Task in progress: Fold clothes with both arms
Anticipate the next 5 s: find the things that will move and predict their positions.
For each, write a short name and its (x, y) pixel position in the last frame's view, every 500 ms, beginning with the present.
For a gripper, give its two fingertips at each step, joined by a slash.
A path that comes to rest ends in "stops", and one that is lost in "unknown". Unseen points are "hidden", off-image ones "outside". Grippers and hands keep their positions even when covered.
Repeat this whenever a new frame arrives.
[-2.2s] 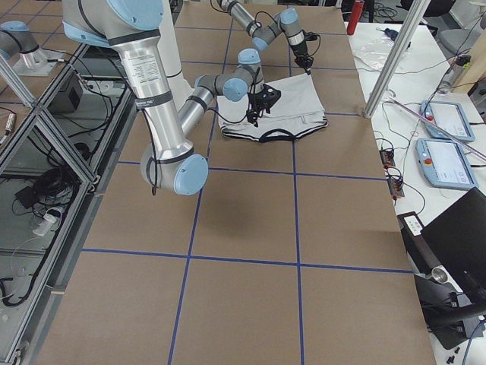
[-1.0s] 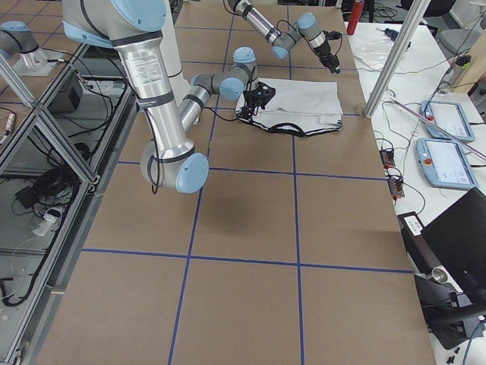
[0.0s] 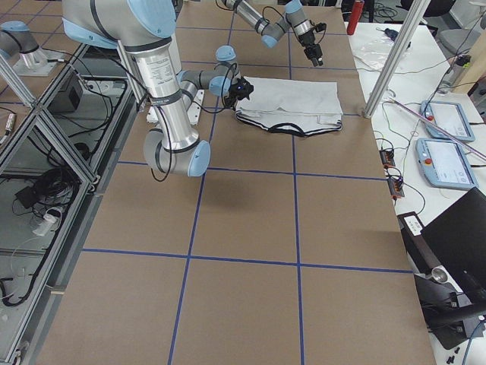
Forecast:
robot's left gripper: (317, 66)/(321, 66) (315, 66)/(320, 66) (315, 67)/(320, 66) (315, 67)/(320, 66) (314, 67)/(319, 66) (313, 67)/(318, 67) (311, 67)/(316, 67) (296, 69)/(302, 68) (266, 72)/(273, 71) (244, 75)/(252, 76) (233, 79)/(242, 81)
robot's right gripper: (248, 100)/(235, 110) (248, 102)/(235, 111) (244, 102)/(230, 111) (242, 104)/(229, 113) (244, 107)/(232, 116) (242, 109)/(236, 112) (241, 108)/(241, 108) (239, 109)/(239, 109) (237, 109)/(236, 109) stops

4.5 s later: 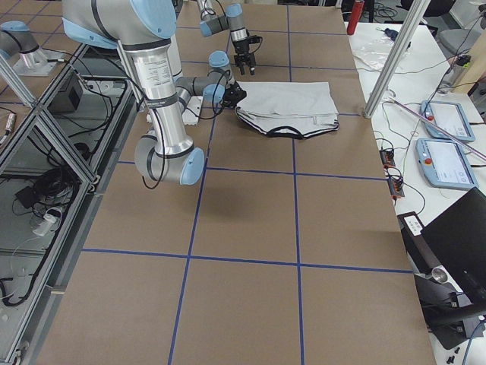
grey shirt with black trim: (286, 109) (286, 109) (286, 109) (284, 109) (280, 108) (276, 108) (274, 108) (278, 109) (284, 108) (289, 108) (292, 107)
robot's left gripper: (244, 75)/(253, 76) (233, 79)/(242, 81) (232, 80)/(240, 83) (232, 82)/(239, 85) (235, 83)/(237, 84) (233, 80)/(233, 80) (224, 72)/(224, 72) (251, 61)/(251, 61) (277, 63)/(277, 63) (297, 66)/(297, 66) (306, 69)/(306, 69)
robot's right gripper: (236, 108)/(235, 109) (236, 108)/(235, 108) (236, 108)/(235, 109) (235, 108)/(235, 108) (236, 107)/(235, 107) (233, 106)/(233, 107) (223, 100)/(223, 101) (251, 93)/(250, 94) (279, 94)/(278, 95) (299, 99)/(299, 99) (308, 102)/(307, 103)

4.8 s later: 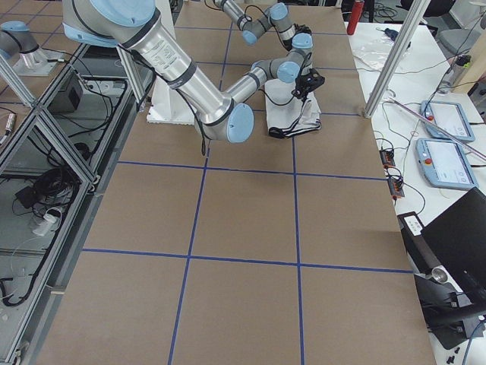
robot's left gripper: (302, 68)/(302, 68) (314, 65)/(318, 66) (320, 56)/(325, 60) (315, 49)/(315, 56) (309, 29)/(304, 36) (305, 0)/(299, 7) outside outside stops
robot's right gripper: (304, 101)/(303, 101) (325, 100)/(318, 106) (338, 110)/(329, 123) (332, 138)/(327, 153) (324, 170)/(323, 189) (304, 195)/(303, 216) (296, 203)/(296, 226) (295, 211)/(296, 235) stops

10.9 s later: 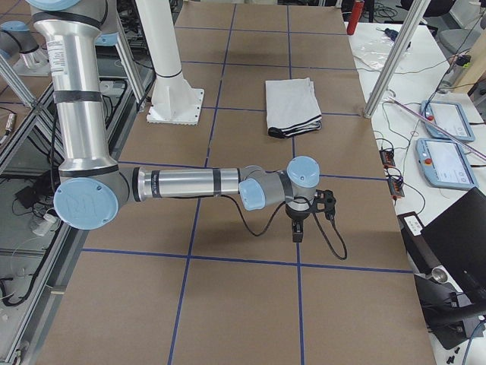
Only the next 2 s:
robot's right gripper: (295, 215)/(296, 239) (293, 216)/(294, 239) (291, 217)/(292, 241) (289, 219)/(289, 243) (286, 221)/(286, 244)

